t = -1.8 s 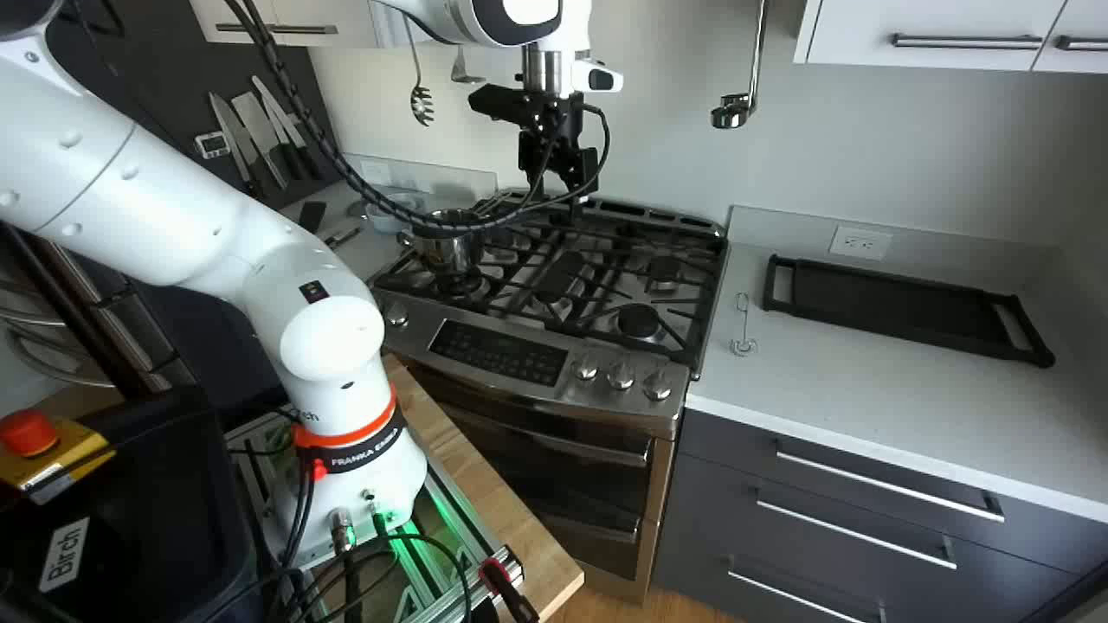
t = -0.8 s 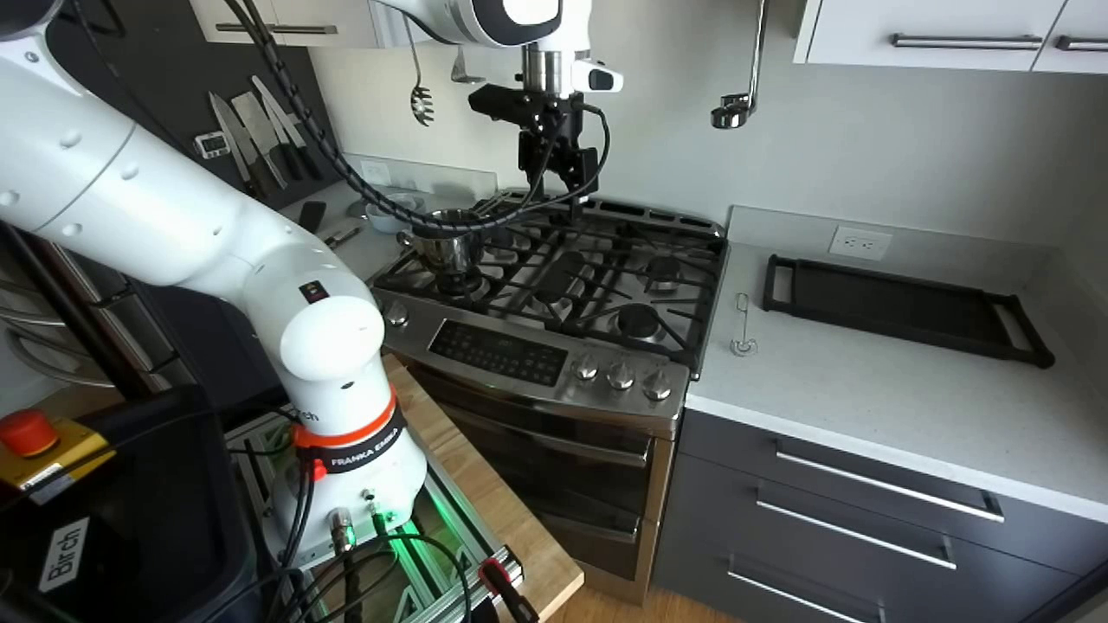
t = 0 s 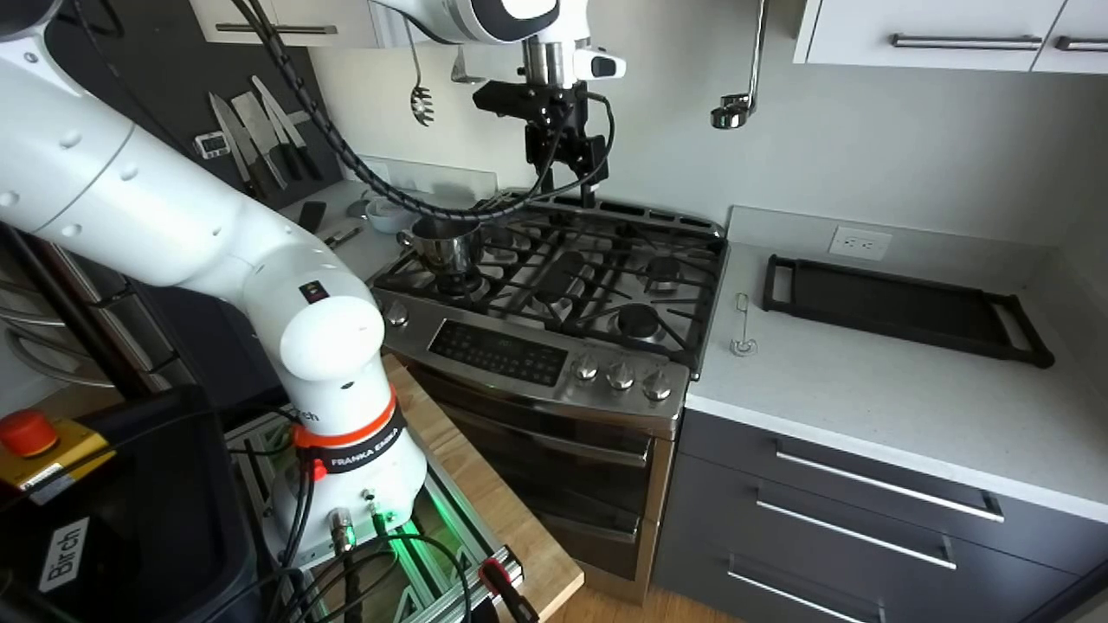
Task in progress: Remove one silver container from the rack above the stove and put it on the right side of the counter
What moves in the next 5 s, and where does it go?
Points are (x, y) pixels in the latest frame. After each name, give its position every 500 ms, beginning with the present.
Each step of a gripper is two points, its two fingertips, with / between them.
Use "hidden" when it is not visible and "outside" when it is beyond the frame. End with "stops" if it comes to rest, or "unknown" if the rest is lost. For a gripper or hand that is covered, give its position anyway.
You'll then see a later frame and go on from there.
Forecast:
gripper: (589, 208)/(551, 195) (596, 195)/(557, 186) (601, 178)/(561, 171) (624, 101)/(579, 107) (627, 78)/(581, 88) outside outside outside outside outside outside

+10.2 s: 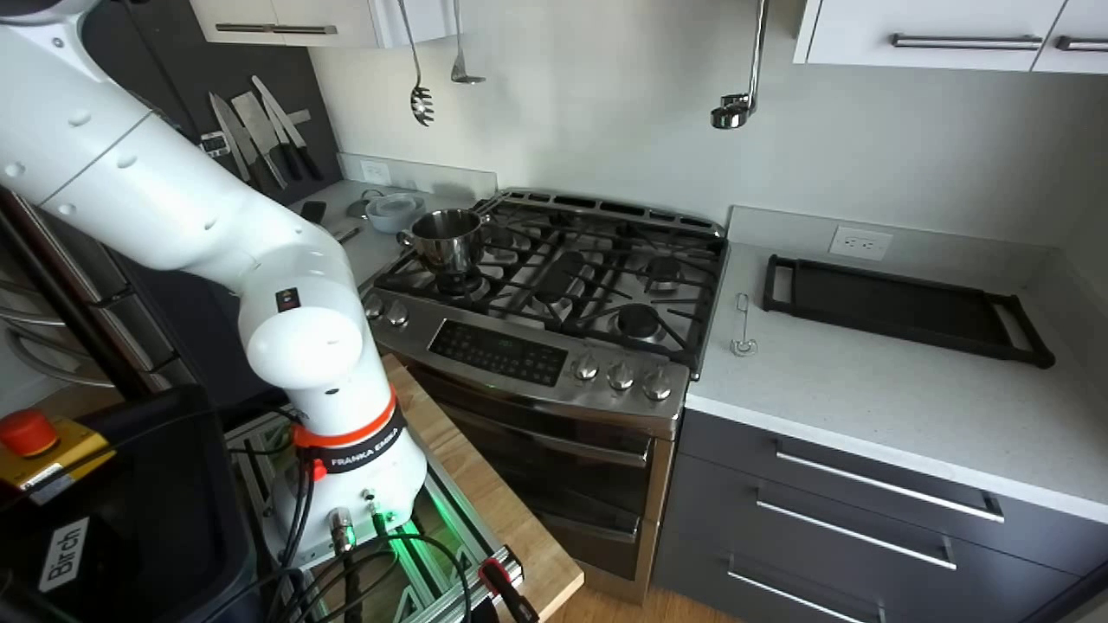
silver cylindrical container: hidden hidden hidden (765, 9) (807, 117) (815, 189) (822, 216) (829, 243) (836, 275) (843, 306) (846, 320)
gripper: outside outside outside outside (828, 120)/(816, 108) (829, 189)/(818, 175) (830, 185)/(820, 172) (833, 242)/(824, 226) (857, 283)/(849, 266) (852, 311)/(845, 295) (860, 325)/(854, 309)

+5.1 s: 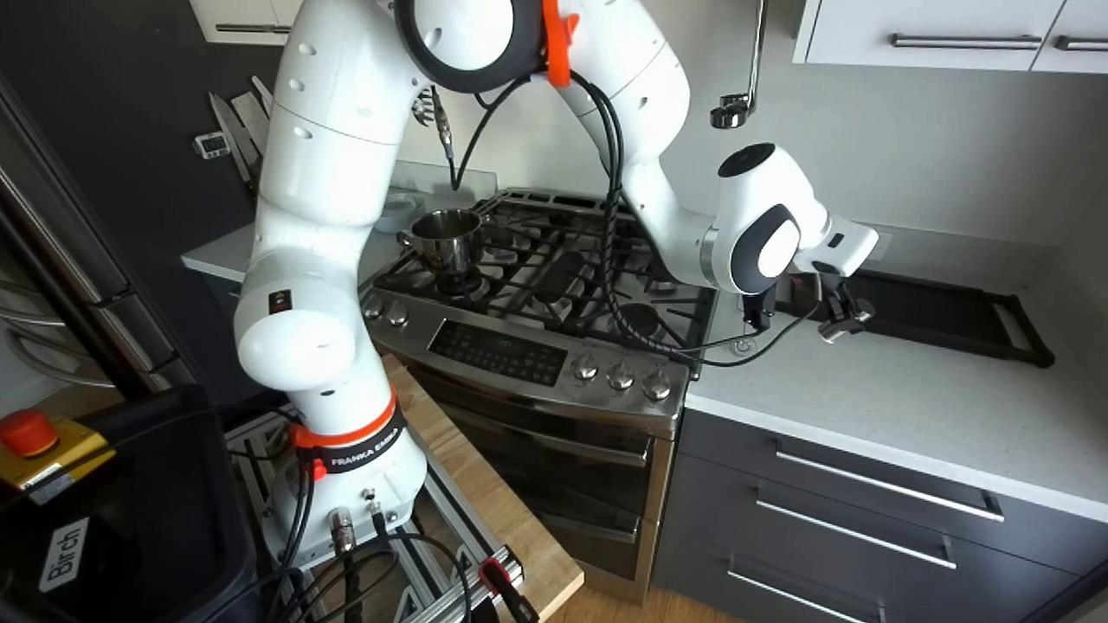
silver cylindrical container: (847, 322) (839, 338) (841, 348) (840, 361) (840, 366) stops
gripper: (859, 329)/(853, 313) (848, 347)/(845, 332) (850, 355)/(848, 340) (849, 367)/(846, 354) (849, 375)/(848, 363) (850, 374)/(848, 362) (845, 382)/(843, 355) (874, 371)/(869, 341) (898, 344)/(888, 310) (883, 328)/(875, 291) (860, 311)/(855, 270)

